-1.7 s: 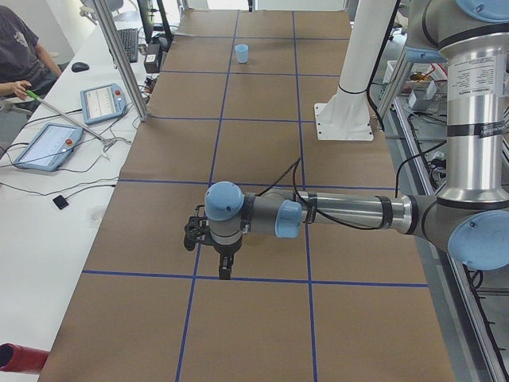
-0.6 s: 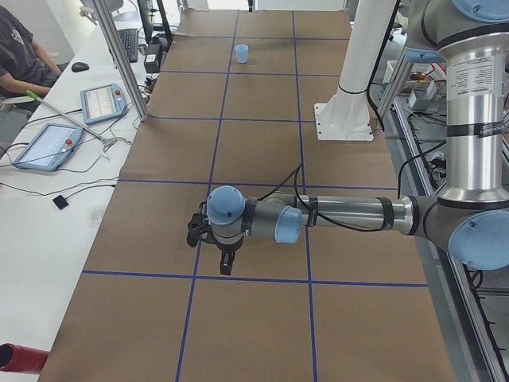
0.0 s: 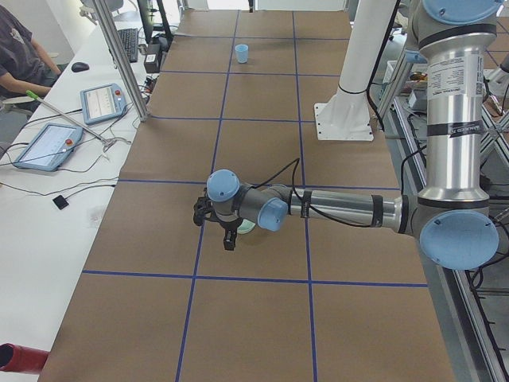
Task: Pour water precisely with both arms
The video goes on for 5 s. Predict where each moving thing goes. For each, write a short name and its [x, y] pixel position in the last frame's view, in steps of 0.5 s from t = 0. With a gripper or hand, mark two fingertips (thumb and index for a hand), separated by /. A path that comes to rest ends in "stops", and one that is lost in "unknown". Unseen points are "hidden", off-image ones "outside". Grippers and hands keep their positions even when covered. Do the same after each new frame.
pale green bowl: [243, 222] [243, 222] [243, 222] hidden hidden hidden hidden hidden hidden hidden [239, 115]
hand on the left: [52, 90]/[56, 94] [52, 90]/[56, 94] [52, 90]/[56, 94] [52, 90]/[56, 94] [52, 90]/[56, 94] [52, 90]/[56, 94] [52, 90]/[56, 94] [53, 89]/[56, 93] [54, 88]/[57, 92] [50, 84]/[51, 89] [41, 76]/[39, 84]
hand on the right: outside outside outside outside outside outside outside outside outside [48, 77]/[52, 81] [29, 74]/[32, 81]
robot's left gripper: [232, 245]/[237, 221] [243, 238]/[246, 217] [245, 245]/[248, 225] [243, 234]/[244, 226] [237, 199]/[237, 198] [239, 152]/[239, 152] [240, 126]/[239, 126] [239, 122]/[239, 122] [241, 122]/[241, 122] stops

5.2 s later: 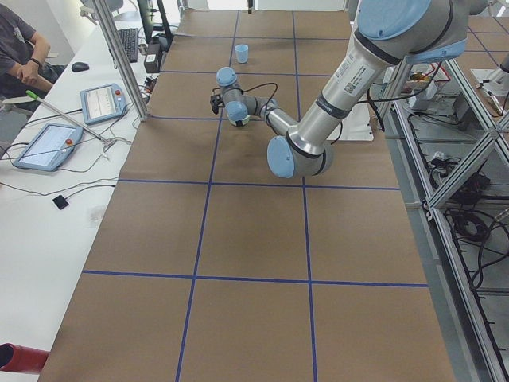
hand on the left: [37, 72]/[33, 82] [37, 73]/[33, 82] [37, 73]/[33, 83] [37, 73]/[34, 83] [38, 74]/[34, 83] [38, 74]/[35, 84] [38, 74]/[35, 84] [38, 74]/[35, 84] [41, 77]/[40, 86] [47, 83]/[48, 89] [52, 88]/[56, 92]
hand on the right: [20, 73]/[23, 81] [20, 74]/[23, 82] [20, 74]/[23, 82] [21, 74]/[23, 82] [21, 74]/[24, 82] [22, 74]/[25, 82] [22, 74]/[24, 82] [22, 74]/[24, 82] [26, 75]/[29, 82] [34, 76]/[37, 82] [41, 77]/[45, 83]
robot's right gripper: [251, 14]/[250, 8] [250, 22]/[246, 16] [252, 38]/[246, 33] [254, 43]/[246, 37] [253, 48]/[246, 42] [253, 53]/[245, 47] [251, 55]/[244, 49] [249, 55]/[242, 49] stops

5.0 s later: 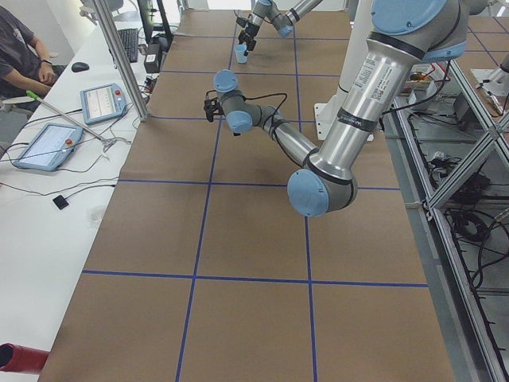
light blue cup: [242, 53] [241, 54] [240, 55] [232, 59] [230, 67] [235, 77] [240, 82] [243, 87] [243, 92] [241, 94] [240, 98]
robot's left gripper: [237, 134]/[235, 116] [237, 134]/[235, 116] [237, 133]/[235, 115] [234, 132]/[231, 114] [233, 133]/[230, 115] [230, 135]/[227, 117] [229, 136]/[226, 118] [230, 137]/[226, 119] [230, 138]/[227, 120] [228, 138]/[225, 120] [228, 143]/[225, 124]
robot's right gripper: [246, 56]/[240, 49] [246, 57]/[240, 50] [245, 57]/[240, 52] [235, 59]/[230, 55] [233, 71]/[228, 65] [239, 82]/[234, 74] [247, 91]/[240, 82] [250, 94]/[243, 85] [251, 97]/[243, 88] [249, 97]/[240, 88] [247, 98]/[237, 90]

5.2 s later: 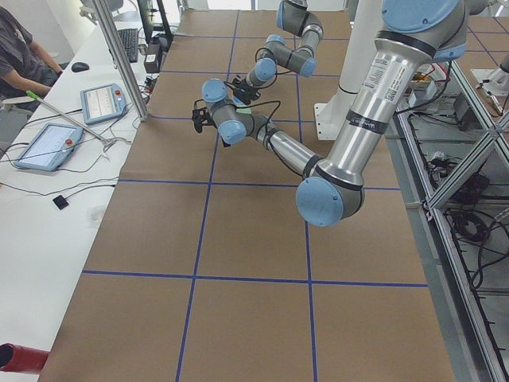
light blue cup: [239, 99] [239, 102] [237, 101] [235, 99] [233, 95] [232, 91] [231, 88] [229, 85] [230, 67] [233, 50] [240, 47]
robot's right gripper: [247, 98]/[237, 90] [245, 97]/[235, 91] [242, 97]/[231, 92] [241, 95]/[229, 92] [240, 92]/[228, 91] [239, 92]/[228, 91] [240, 92]/[229, 89] [237, 90]/[227, 81] [234, 71]/[228, 62] [239, 52]/[236, 45] [245, 46]/[244, 41]

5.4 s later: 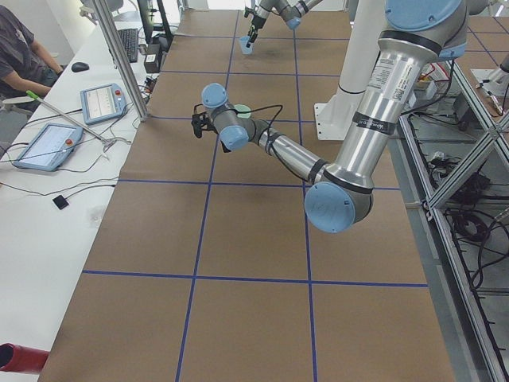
robot's left gripper: [228, 150]/[225, 131] [228, 150]/[225, 130] [229, 149]/[226, 130] [229, 150]/[226, 131] [229, 150]/[226, 131] [229, 150]/[226, 131] [229, 150]/[226, 131] [229, 150]/[226, 130] [230, 146]/[228, 127] [237, 130]/[236, 114] [239, 126]/[238, 111]
robot's right gripper: [248, 47]/[248, 43] [249, 45]/[248, 41] [249, 45]/[248, 41] [250, 46]/[249, 41] [252, 49]/[250, 44] [254, 51]/[252, 46] [254, 47]/[251, 41] [250, 32]/[248, 28] [245, 24]/[243, 19] [242, 18]/[240, 11] [243, 17]/[240, 10]

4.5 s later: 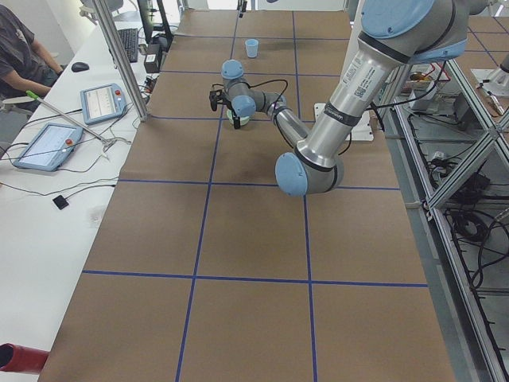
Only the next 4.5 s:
pale green bowl: [239, 115] [239, 115] [239, 115] [239, 115] [238, 125] [237, 135] [236, 158] [235, 195] [234, 213] [232, 217]
robot's left gripper: [237, 129]/[236, 113] [240, 126]/[238, 111] [242, 127]/[241, 115] [242, 126]/[242, 118] [241, 121]/[241, 120] [238, 128]/[238, 127] [237, 173]/[237, 172] [232, 212]/[233, 211] [232, 224]/[232, 223] [230, 225]/[230, 225]

